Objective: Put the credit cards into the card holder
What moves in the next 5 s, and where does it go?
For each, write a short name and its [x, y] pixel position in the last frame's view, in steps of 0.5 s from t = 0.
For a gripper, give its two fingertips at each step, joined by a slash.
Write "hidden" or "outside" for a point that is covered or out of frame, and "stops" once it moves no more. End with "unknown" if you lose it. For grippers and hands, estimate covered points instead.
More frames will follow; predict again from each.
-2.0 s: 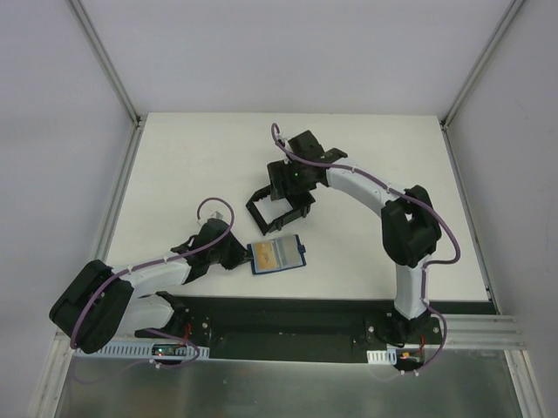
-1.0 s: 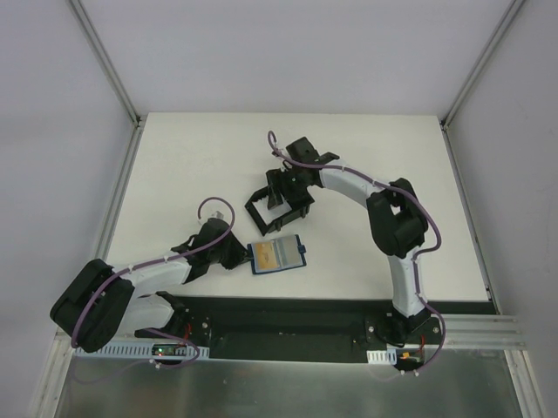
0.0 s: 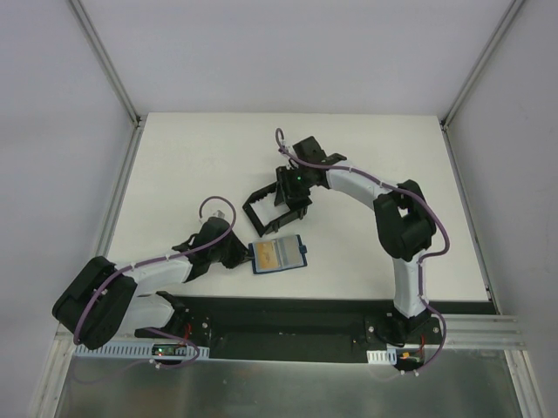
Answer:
gold credit card: hidden hidden hidden hidden hidden hidden hidden hidden hidden [280, 199] [290, 211]
robot's right gripper: [276, 204]/[284, 203] [281, 198]/[282, 198] [272, 197]/[287, 195] [266, 209]/[283, 206] [272, 204]/[283, 202] [269, 205]/[286, 202] [270, 205]/[283, 203] [273, 201]/[281, 201] [276, 199]/[278, 199] [281, 197]/[281, 197] [295, 183]/[295, 183]

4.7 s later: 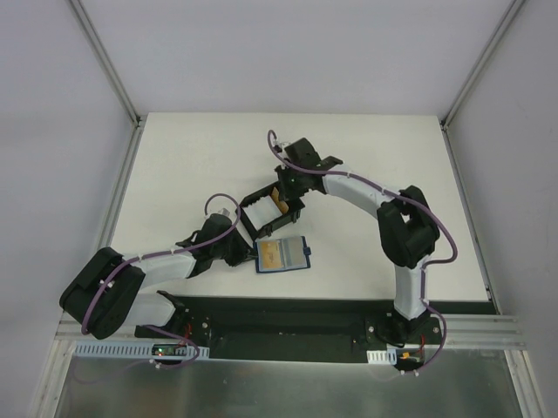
gold credit card: [280, 199] [295, 217] [311, 235] [312, 245] [302, 248] [276, 250] [268, 256] [269, 260] [270, 262] stops
robot's right gripper: [281, 198]/[281, 198] [309, 190]/[309, 190] [320, 241]/[320, 241] [317, 241]/[318, 241] [313, 242]/[313, 242] [278, 249]/[278, 249] [268, 258]/[268, 258] [269, 261]/[269, 261] stops

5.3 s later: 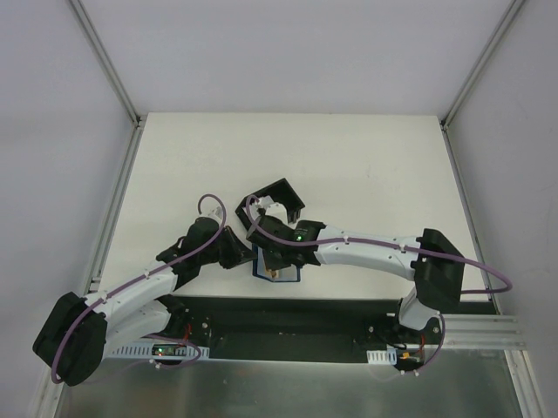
gold credit card: [271, 265] [267, 266] [268, 266] [267, 266] [268, 267] [272, 267] [268, 266] [267, 267] [271, 266] [282, 266] [295, 267]
robot's left gripper: [257, 255]/[257, 255] [257, 256]/[257, 256] [256, 256]/[256, 256] [256, 257]/[256, 257] [256, 256]/[256, 256] [257, 256]/[257, 256] [257, 255]/[257, 255] [257, 256]/[257, 256] [257, 256]/[257, 256] [258, 253]/[258, 253] [270, 256]/[270, 256]
robot's right gripper: [271, 262]/[271, 262] [264, 263]/[264, 263] [267, 261]/[267, 261] [264, 263]/[264, 263] [264, 264]/[264, 264] [271, 263]/[271, 263] [264, 262]/[264, 262] [263, 263]/[263, 263] [271, 265]/[271, 265] [284, 262]/[284, 262] [295, 265]/[295, 265]

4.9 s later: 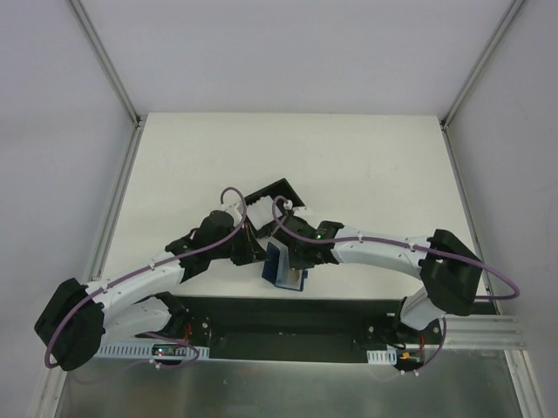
gold credit card: [296, 267] [295, 268] [294, 268] [295, 268] [293, 267] [291, 267] [291, 266] [295, 266] [298, 267] [284, 269] [279, 268]
robot's left gripper: [270, 255]/[270, 255] [267, 257]/[267, 257] [263, 258]/[263, 258] [258, 262]/[258, 262] [257, 264]/[257, 264] [257, 264]/[257, 264] [257, 264]/[257, 264] [256, 265]/[256, 265] stops
robot's right gripper: [296, 264]/[296, 264] [288, 265]/[288, 265] [293, 265]/[293, 265] [296, 263]/[296, 263] [289, 260]/[289, 260] [289, 260]/[289, 260] [288, 258]/[288, 258] [293, 258]/[293, 258] [299, 263]/[299, 263] [284, 262]/[284, 262] [272, 266]/[272, 266]

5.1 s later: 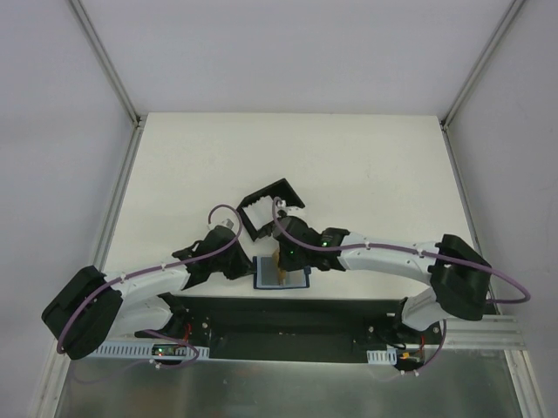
robot's right gripper: [280, 264]/[280, 264] [300, 265]/[300, 265] [288, 265]/[288, 265] [284, 265]/[284, 265] [285, 265]/[285, 265] [286, 264]/[286, 264] [289, 267]/[289, 267] [287, 271]/[287, 271] [288, 269]/[288, 269] [287, 267]/[287, 267] [282, 267]/[284, 268]

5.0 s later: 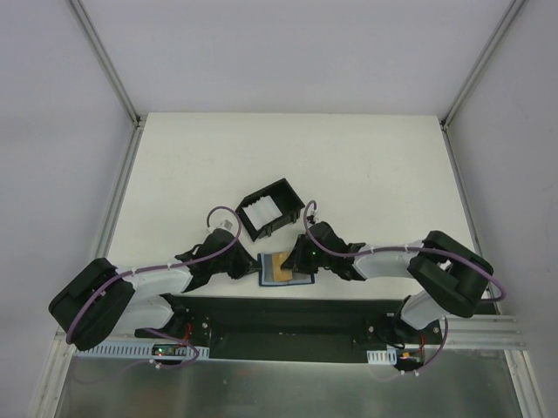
blue card holder: [286, 268] [288, 269] [288, 269] [288, 270] [285, 269] [279, 268] [276, 263] [273, 256] [272, 251] stops
gold credit card: [282, 267] [285, 267] [281, 268] [276, 269] [271, 269] [266, 269] [263, 264] [260, 257] [260, 252] stops
robot's left gripper: [260, 267]/[260, 267] [261, 267]/[261, 267] [262, 267]/[262, 267] [262, 268]/[262, 268] [261, 268]/[261, 268] [254, 267]/[254, 267] [247, 260]/[247, 260] [247, 253]/[247, 253] [249, 249]/[249, 249] stops
robot's right gripper: [282, 267]/[285, 268] [287, 263]/[297, 265] [282, 267]/[291, 267] [276, 271]/[283, 270] [276, 261]/[284, 261] [286, 234]/[302, 232] [262, 199]/[281, 194] [262, 210]/[282, 205] [260, 211]/[278, 207] [263, 207]/[277, 206] [264, 204]/[275, 203]

